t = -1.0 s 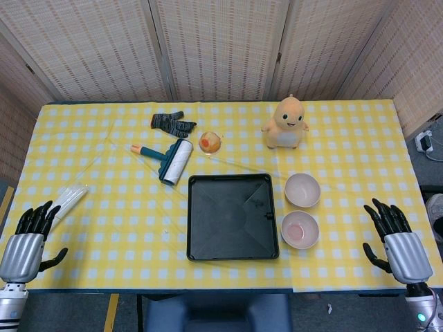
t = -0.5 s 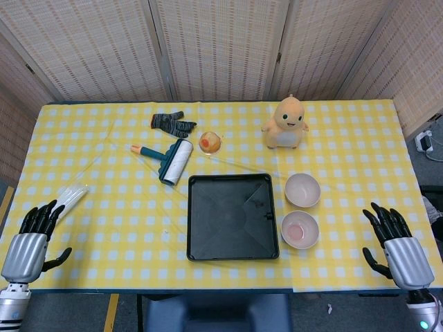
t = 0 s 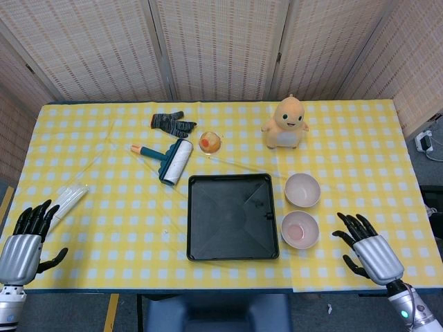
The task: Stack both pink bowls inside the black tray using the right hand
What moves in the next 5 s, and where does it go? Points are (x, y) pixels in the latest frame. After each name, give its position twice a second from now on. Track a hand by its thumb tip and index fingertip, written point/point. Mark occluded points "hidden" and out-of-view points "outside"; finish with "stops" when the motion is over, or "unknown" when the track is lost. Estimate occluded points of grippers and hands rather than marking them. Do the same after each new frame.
pink bowl with reddish bottom: (300, 230) (300, 230) (299, 229) (297, 226) (284, 218) (247, 214) (233, 211) stops
right robot hand: (344, 256)/(333, 234) (324, 255)/(312, 237) (315, 250)/(307, 238) (307, 244)/(306, 241) (297, 237)/(295, 232) (260, 229)/(257, 227) (250, 221)/(243, 218) (257, 220)/(238, 197) (319, 214)/(311, 183) (322, 218)/(313, 196) (311, 212)/(305, 202)

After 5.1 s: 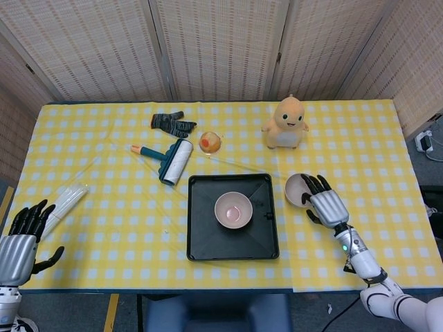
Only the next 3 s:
pale pink bowl: (302, 190) (299, 189) (272, 189) (239, 198) (231, 203) (234, 209) (234, 209)
left robot hand: (63, 247)/(55, 205) (59, 243)/(55, 205) (59, 243)/(55, 206) (53, 242)/(48, 205) (49, 242)/(42, 204) (50, 243)/(44, 205) (57, 244)/(53, 207)
right robot hand: (308, 210)/(303, 203) (305, 206)/(303, 203) (283, 208)/(281, 204) (254, 214)/(251, 211) (245, 216)/(240, 212) (256, 219)/(239, 201) (320, 217)/(311, 184)

